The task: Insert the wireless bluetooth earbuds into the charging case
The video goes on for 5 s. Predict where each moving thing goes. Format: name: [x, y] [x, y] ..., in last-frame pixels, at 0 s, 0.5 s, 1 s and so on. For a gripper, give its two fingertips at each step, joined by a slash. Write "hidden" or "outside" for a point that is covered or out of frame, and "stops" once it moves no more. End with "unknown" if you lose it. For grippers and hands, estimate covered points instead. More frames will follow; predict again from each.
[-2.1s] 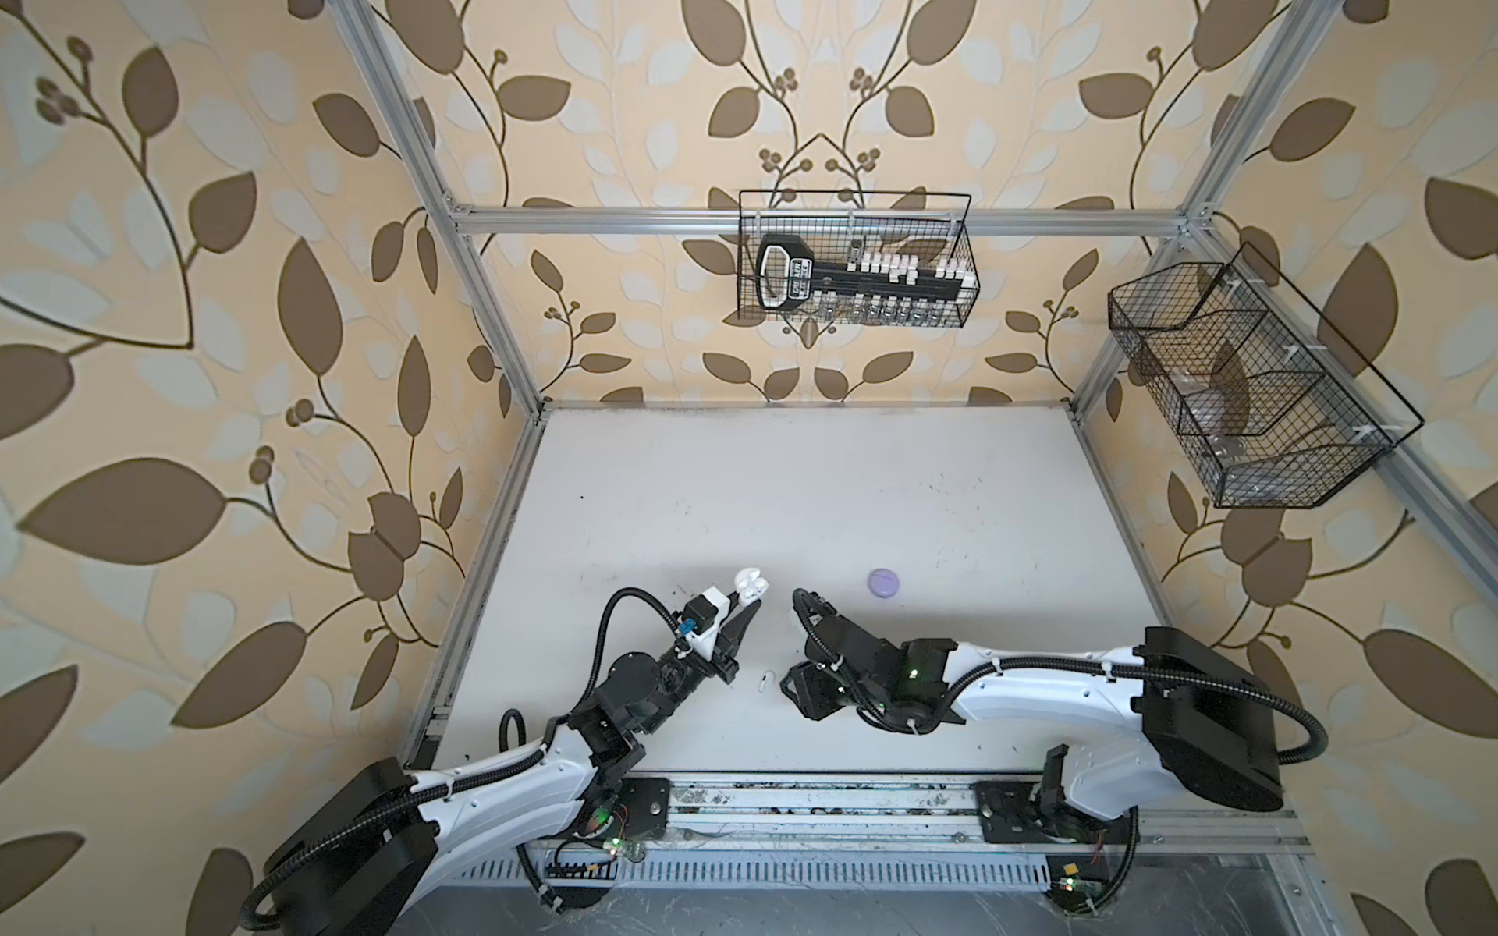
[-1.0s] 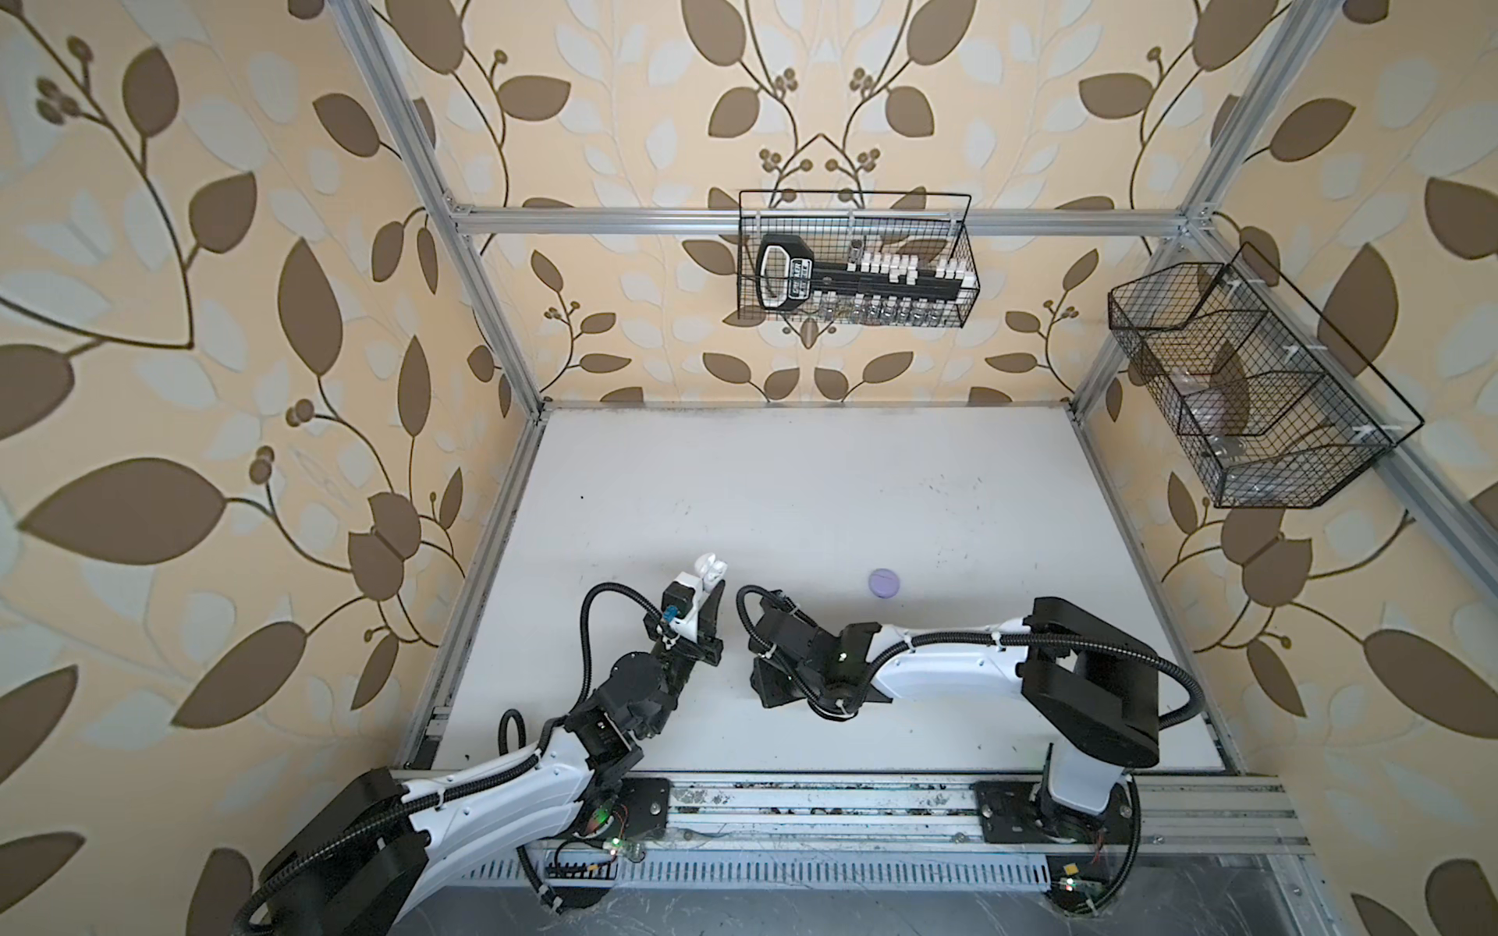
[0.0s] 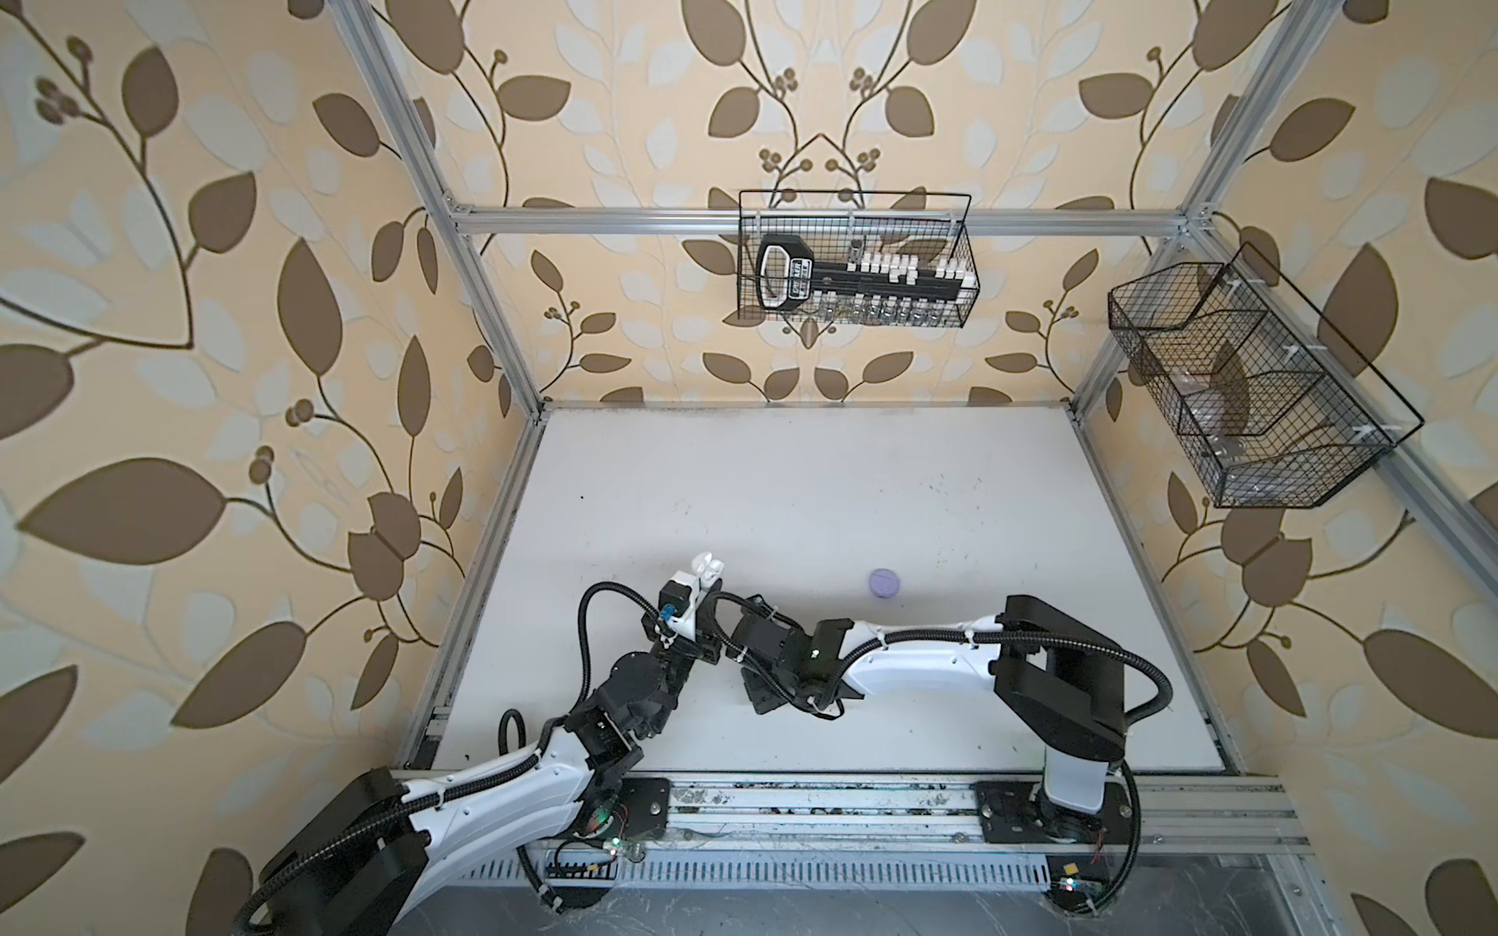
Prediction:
white charging case: [707, 569] [707, 569] [704, 568] [701, 567] [698, 566] [704, 570] [731, 579] [751, 590] stops
first white earbud: hidden hidden hidden hidden hidden hidden hidden hidden [803, 586] [780, 580] [764, 580]
left gripper: [695, 576]/[721, 580] [695, 576]/[721, 580] [692, 575]/[718, 579] [689, 574]/[715, 578] [686, 573]/[712, 578] [693, 577]/[718, 581] [719, 584]/[744, 593] [740, 594]/[762, 607] stops
right gripper: [751, 688]/[761, 669] [751, 688]/[761, 672] [753, 686]/[761, 674] [756, 684]/[761, 676] [756, 683]/[761, 676] [763, 676]/[768, 669] [791, 651]/[796, 644] [806, 619]/[813, 612] [802, 591]/[812, 584] [778, 584]/[789, 577] [764, 583]/[773, 575]

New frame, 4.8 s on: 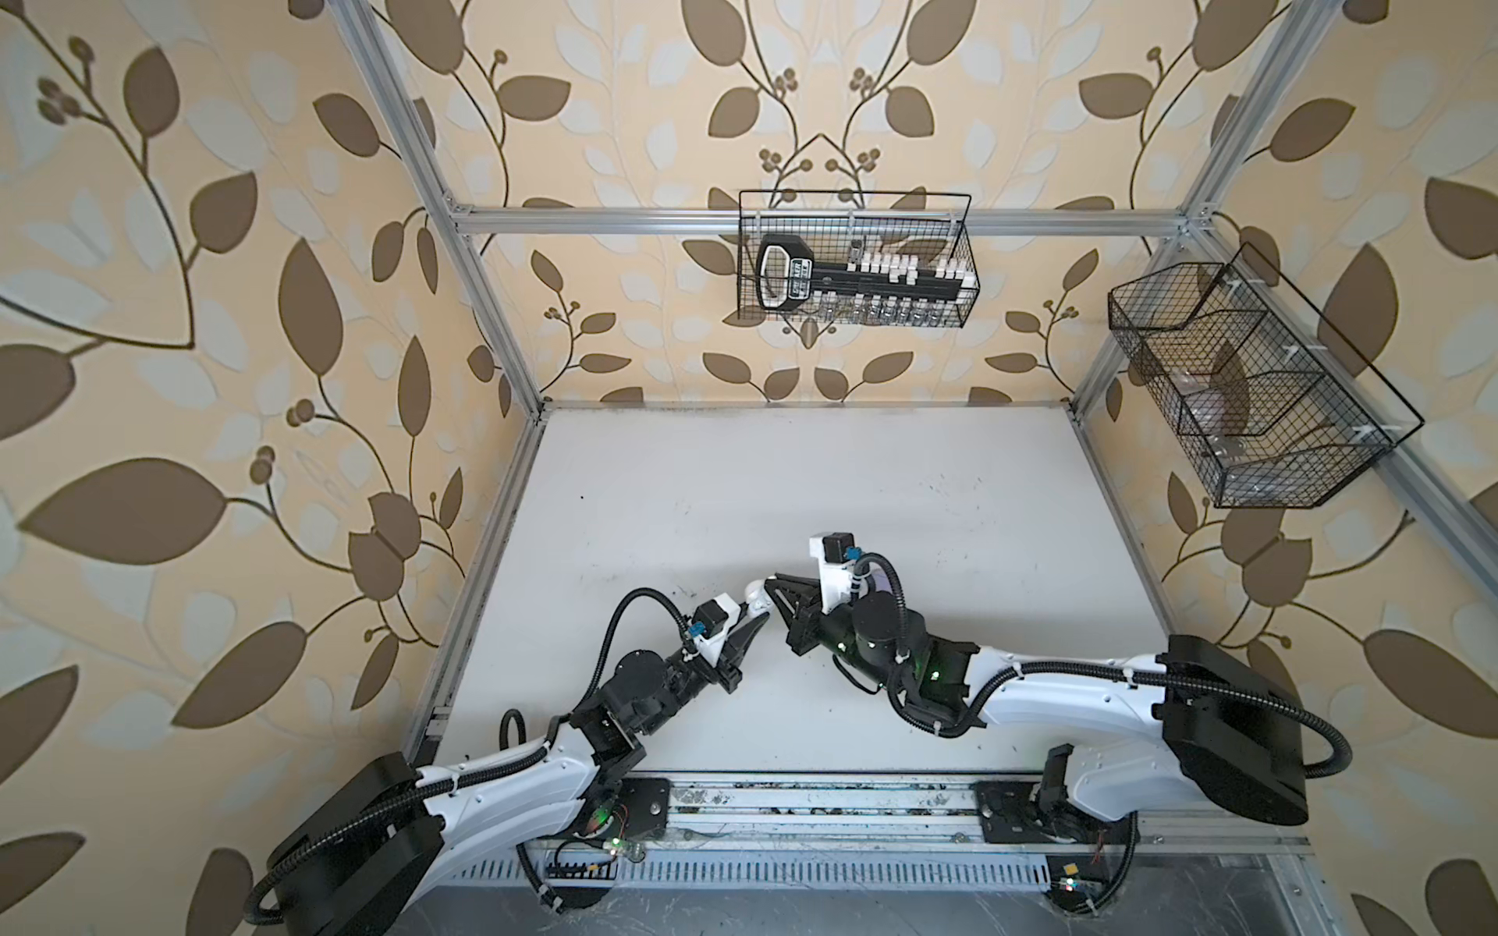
white charging case: [758, 597] [755, 594] [754, 591] [753, 589] [750, 586] [748, 584] [735, 576] [701, 565] [668, 560] stops
first white earbud: [765, 580] [761, 580] [757, 581] [755, 584] [753, 586] [750, 586] [737, 578] [703, 567] [671, 563] stops
left gripper: [747, 601]/[768, 615] [744, 598]/[766, 612] [742, 596]/[764, 610] [741, 594]/[762, 607] [739, 593]/[760, 605] [736, 591]/[758, 603] [723, 584]/[747, 593] [690, 574]/[716, 577] [659, 570]/[686, 569] stops
right gripper: [765, 583]/[775, 576] [761, 583]/[770, 574] [757, 584]/[767, 574] [755, 586]/[765, 577] [754, 588]/[768, 578] [763, 587]/[781, 575] [765, 602]/[786, 588] [736, 635]/[757, 620] [712, 656]/[728, 640] stops

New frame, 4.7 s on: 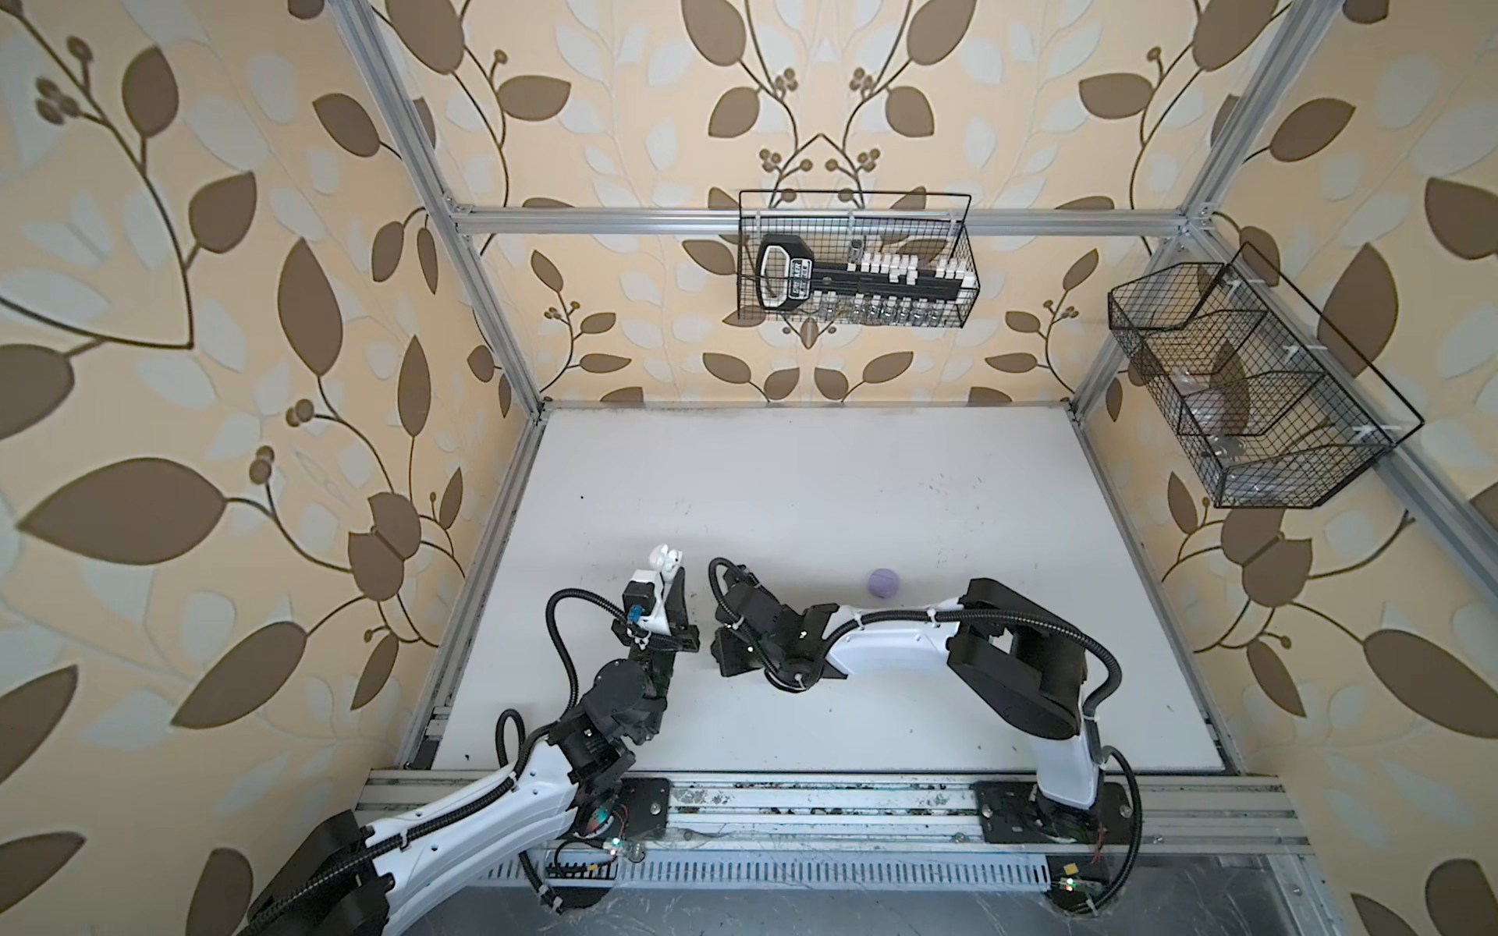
white charging case: [665, 562] [663, 562] [662, 562] [662, 562] [688, 566] [729, 591] [753, 605] stops
first white earbud: [667, 564] [666, 564] [665, 564] [665, 564] [690, 569] [731, 594] [755, 608] stops
left gripper: [655, 571]/[683, 569] [655, 571]/[682, 569] [655, 571]/[681, 569] [655, 571]/[681, 569] [679, 576]/[705, 576] [718, 598]/[741, 605] [741, 610]/[762, 622] stops
right gripper: [712, 653]/[726, 636] [709, 653]/[722, 638] [707, 653]/[719, 639] [707, 651]/[714, 643] [749, 660]/[754, 653] [775, 669]/[780, 662] [791, 675]/[795, 667] stops

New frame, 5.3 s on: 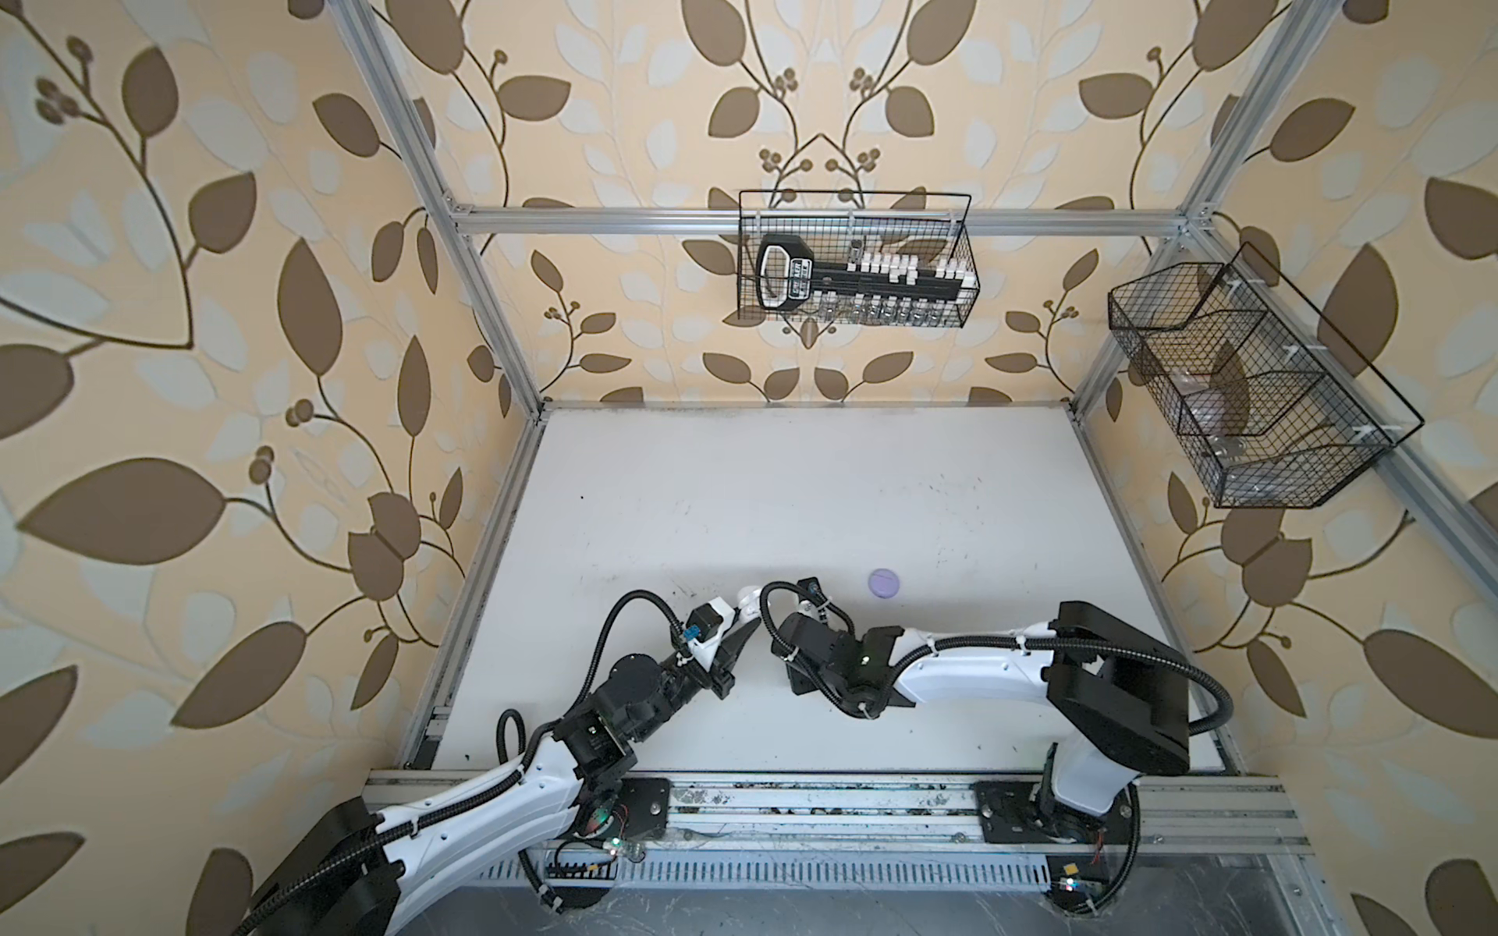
right gripper: [789, 674]/[798, 660] [798, 667]/[808, 653] [803, 672]/[812, 658] [810, 670]/[819, 656] [810, 669]/[820, 655] [811, 668]/[818, 657] [812, 667]/[817, 659] [812, 667]/[817, 660] [807, 637]/[813, 630] [792, 606]/[801, 598] [774, 591]/[786, 581]

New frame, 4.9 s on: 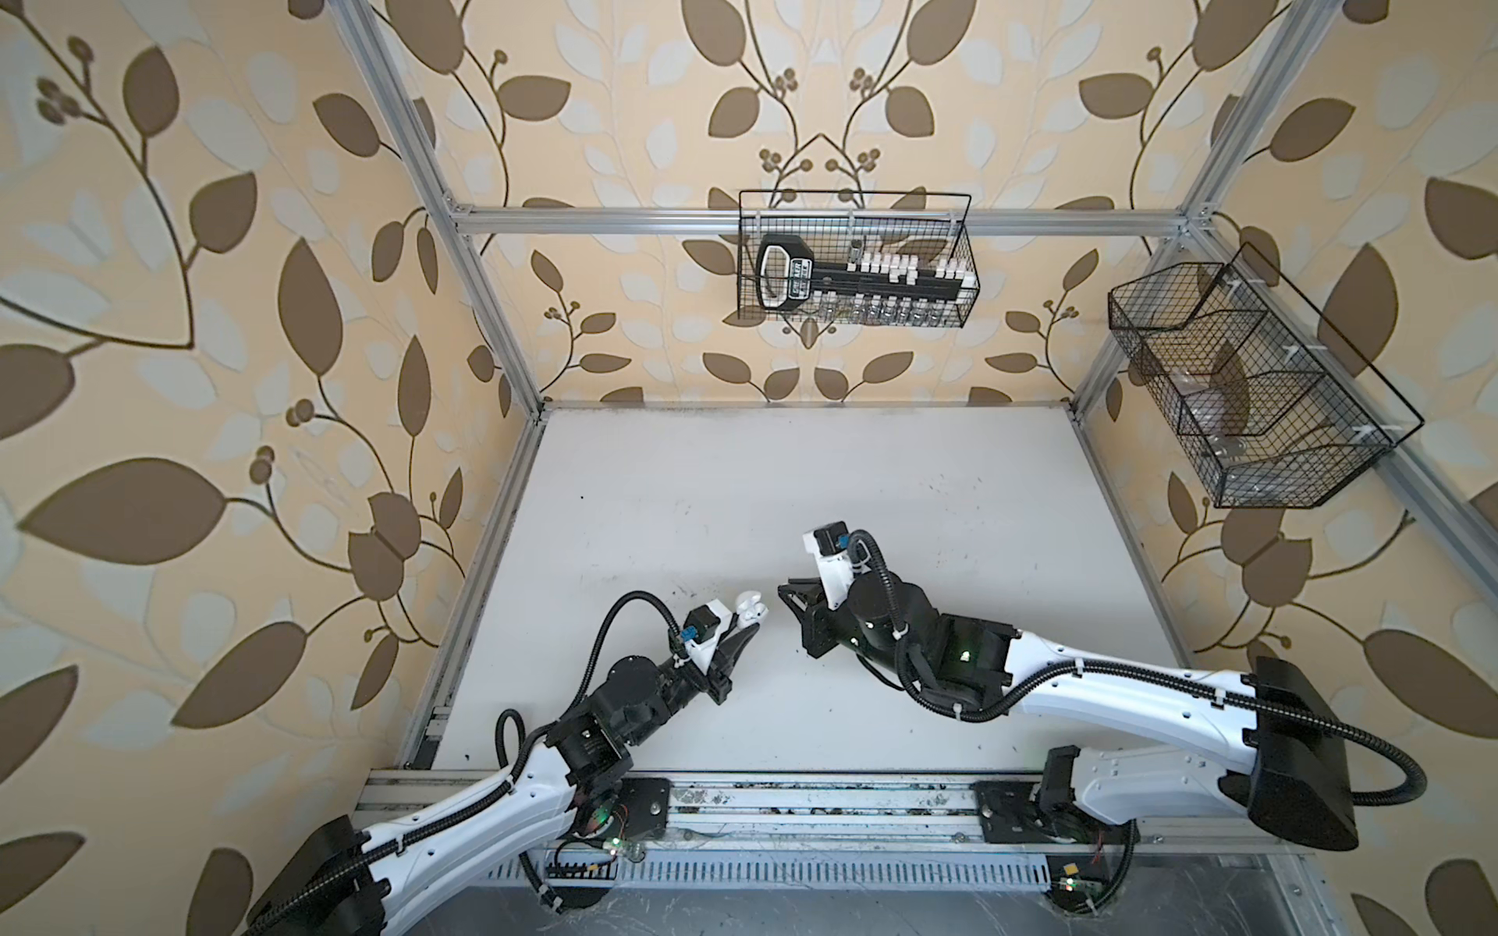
second white earbud: [779, 585] [763, 592] [747, 599] stops
right gripper: [777, 590]/[789, 580] [761, 596]/[772, 586] [744, 601]/[756, 592] [747, 606]/[758, 597] [744, 604]/[756, 594] [744, 604]/[756, 594] [744, 605]/[756, 596] stops

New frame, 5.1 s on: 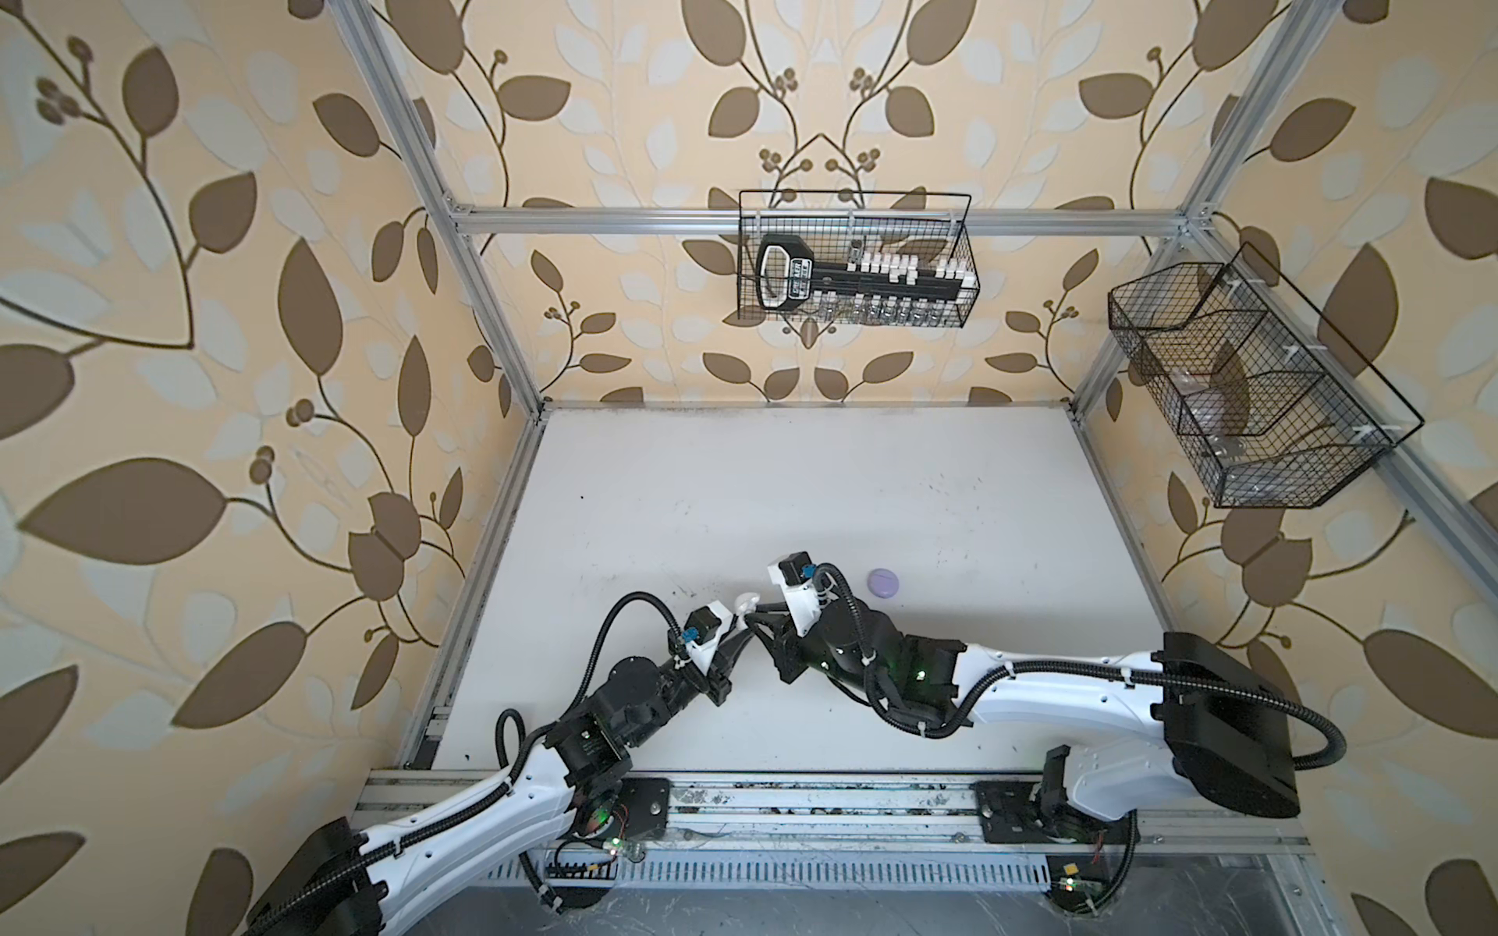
white charging case: [749, 608] [751, 611] [784, 632] [788, 643] [790, 652] [784, 646] [778, 640] [795, 603] [819, 581] [827, 584] [835, 578]
first white earbud: hidden [754, 613] [786, 634] hidden hidden hidden hidden hidden hidden hidden hidden
second white earbud: [747, 608] [749, 611] [782, 629] hidden hidden hidden hidden hidden hidden hidden hidden
left gripper: [737, 613]/[758, 627] [740, 615]/[761, 629] [772, 632]/[786, 651] [778, 642]/[792, 661] [781, 649]/[795, 668] [775, 642]/[789, 660] [769, 636]/[783, 652] [783, 599]/[802, 616] [806, 579]/[826, 593] [815, 582]/[834, 595] [823, 574]/[842, 587]
right gripper: [744, 618]/[761, 604] [775, 592]/[796, 576] [772, 597]/[782, 587] [770, 612]/[778, 604] [769, 625]/[777, 618] [778, 624]/[785, 617] [787, 623]/[794, 616] [850, 614]/[868, 607] [895, 615]/[922, 609] [910, 618]/[938, 614] [908, 620]/[936, 615]

